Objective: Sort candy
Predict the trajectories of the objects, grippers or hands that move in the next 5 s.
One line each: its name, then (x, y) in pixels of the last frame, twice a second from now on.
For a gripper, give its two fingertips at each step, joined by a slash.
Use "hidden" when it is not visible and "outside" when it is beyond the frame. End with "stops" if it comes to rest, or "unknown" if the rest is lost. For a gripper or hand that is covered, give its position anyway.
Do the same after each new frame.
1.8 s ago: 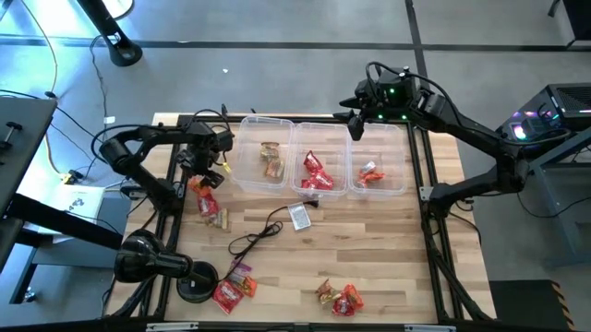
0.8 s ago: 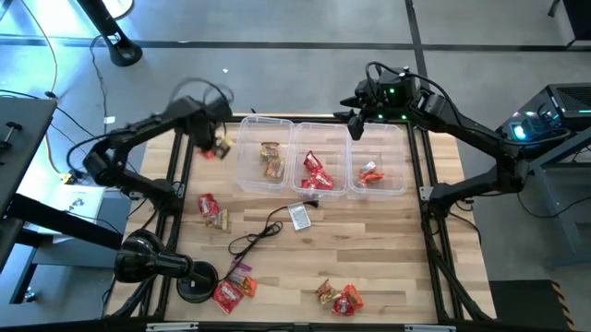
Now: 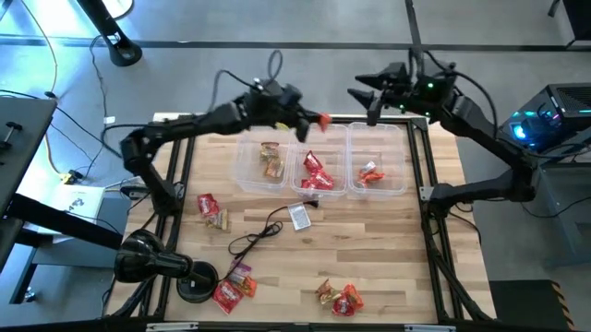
orange candy packet: (322, 121) (342, 144) (358, 163) stops
red candy packet: (208, 205) (208, 205) (208, 205) (208, 205) (208, 205) (208, 205) (208, 205) (215, 202) (254, 181) (292, 161) (312, 161)
robot's left gripper: (320, 116)/(320, 116) (353, 133)/(354, 134) (340, 133)/(344, 142) (250, 128)/(260, 137) (199, 182)/(211, 188) (203, 191)/(214, 196) (203, 199)/(214, 203) (210, 200)/(210, 201) (210, 157)/(210, 157) (308, 139)/(308, 139) (313, 144)/(317, 149)
robot's right gripper: (347, 90)/(354, 79) (349, 87)/(356, 77) (347, 89)/(354, 79) (341, 96)/(348, 85) (332, 104)/(338, 93) stops

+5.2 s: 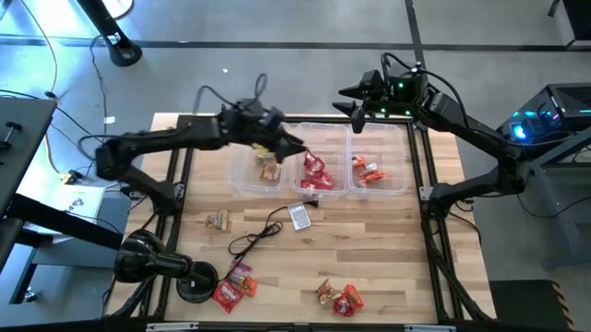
gold candy packet: (217, 219) (217, 219) (217, 219) hidden hidden (235, 230) hidden hidden (238, 196) (245, 185) (252, 174)
robot's left gripper: (304, 143)/(308, 149) (222, 186)/(228, 194) (214, 211)/(219, 221) (212, 216)/(220, 223) (230, 222)/(230, 223) (226, 214)/(228, 217) (231, 219)/(238, 230) (234, 224)/(236, 226) (238, 201)/(238, 201) (258, 153)/(259, 156) (259, 148)/(266, 158)
robot's right gripper: (332, 104)/(338, 93) (333, 107)/(339, 96) (333, 107)/(339, 97) (334, 108)/(339, 98) (334, 110)/(340, 99) stops

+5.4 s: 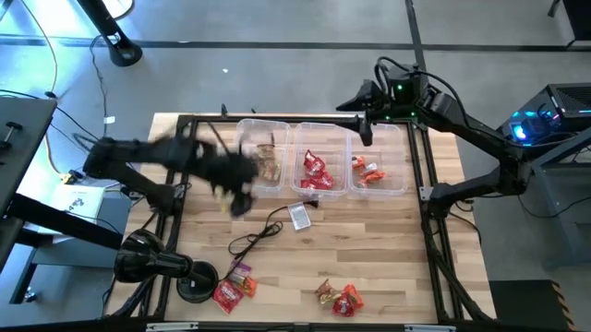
purple and brown candy packet: (239, 272) (239, 272) (239, 272) hidden hidden hidden hidden hidden (262, 173) stops
orange candy packet: (246, 285) (246, 285) (246, 285) (248, 284) (249, 284) (249, 283) (249, 283) (249, 283) (249, 283) (263, 260) (279, 232)
robot's left gripper: (255, 183)/(258, 197) (240, 245)/(236, 260) (247, 264)/(238, 276) (250, 265)/(241, 277) (249, 262)/(249, 262) (268, 202)/(268, 202) (259, 162)/(260, 166) (254, 203)/(254, 219) (251, 262)/(245, 281) (252, 271)/(248, 284) (258, 253)/(258, 253)
robot's right gripper: (334, 123)/(336, 110) (322, 154)/(320, 143) (314, 186)/(316, 173) (309, 195)/(311, 182) (309, 196)/(311, 183) (316, 196)/(317, 181) (316, 193)/(318, 179) (318, 195)/(320, 181) (320, 197)/(322, 183) (321, 197)/(323, 183) (322, 202)/(324, 187)

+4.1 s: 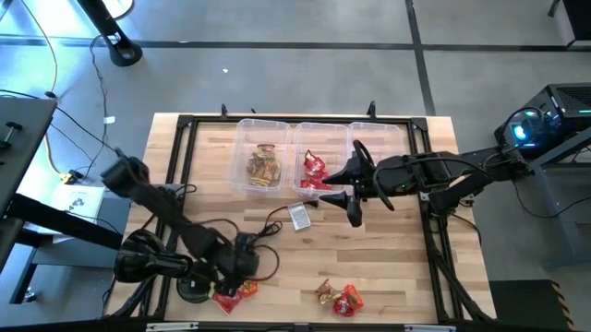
orange candy packet: (249, 283) (266, 255) (282, 226) (302, 191) (326, 176) (350, 176) (370, 177) (373, 179) stops
robot's left gripper: (252, 262)/(246, 280) (250, 274)/(248, 280) (265, 241)/(265, 241) (298, 174)/(298, 174) (303, 170)/(303, 170) (279, 148)/(283, 156) (255, 156)/(262, 167) (265, 164)/(271, 176) (287, 187)/(291, 199) (295, 194)/(298, 206) (292, 186)/(294, 200)
robot's right gripper: (320, 197)/(322, 183) (321, 198)/(324, 184) (325, 204)/(327, 190) (316, 195)/(322, 182) (302, 181)/(308, 173) (350, 153)/(351, 152) (380, 166)/(384, 165) (365, 171)/(378, 163) (358, 215)/(368, 204) (349, 297)/(359, 284) (352, 289)/(354, 287)

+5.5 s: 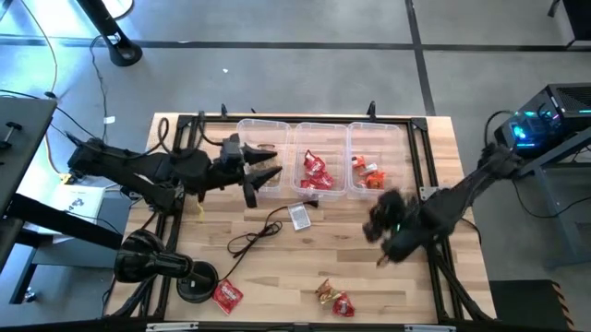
orange candy packet: (382, 259) hidden hidden (368, 172) (368, 172) (368, 172) (368, 172) (368, 172) (368, 172) hidden hidden
gold candy packet: (327, 292) (327, 292) (327, 292) (327, 292) hidden hidden (313, 209) (301, 178) (299, 175) (291, 168) (279, 161)
robot's left gripper: (277, 154)/(282, 167) (291, 177)/(295, 190) (287, 190)/(290, 203) (288, 183)/(291, 196) (288, 185)/(291, 198) (289, 185)/(293, 198) (293, 170)/(296, 184) (294, 173)/(297, 186) (289, 156)/(294, 170) (293, 162)/(295, 173) (278, 145)/(278, 145)
robot's right gripper: (371, 215)/(372, 214) (374, 161)/(380, 158) (350, 190)/(361, 178) (332, 277)/(338, 260) (325, 298)/(325, 283) (331, 276)/(331, 275) (314, 201)/(314, 201) (299, 176)/(299, 176) (300, 174)/(300, 174) (295, 170)/(295, 169) (307, 151)/(319, 137)

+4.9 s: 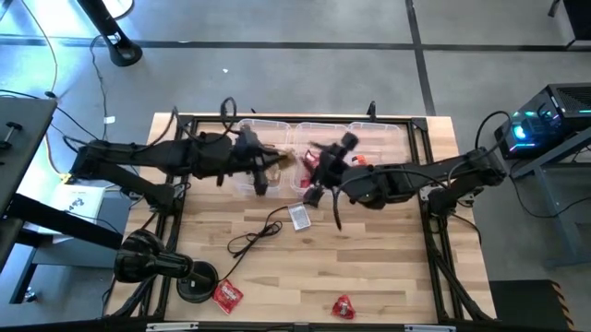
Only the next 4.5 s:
gold candy packet: (284, 160) (255, 167) stops
red candy packet: (344, 308) (344, 308) (344, 308) (344, 308) (347, 305) hidden (331, 174) (315, 173) (311, 174) (310, 175)
robot's left gripper: (287, 155)/(287, 155) (259, 149)/(260, 150) (264, 159)/(270, 167) (271, 203)/(269, 216) (279, 210)/(279, 223) (279, 196)/(276, 209) (267, 169)/(266, 183) (272, 175)/(272, 188) (285, 211)/(286, 228) (254, 255)/(249, 269)
robot's right gripper: (299, 158)/(307, 145) (307, 166)/(319, 151) (315, 195)/(324, 179) (344, 298)/(349, 283) (342, 316)/(347, 302) (358, 272)/(359, 270) (346, 187)/(346, 187) (315, 165)/(322, 158) (323, 166)/(332, 154) (329, 173)/(338, 160)

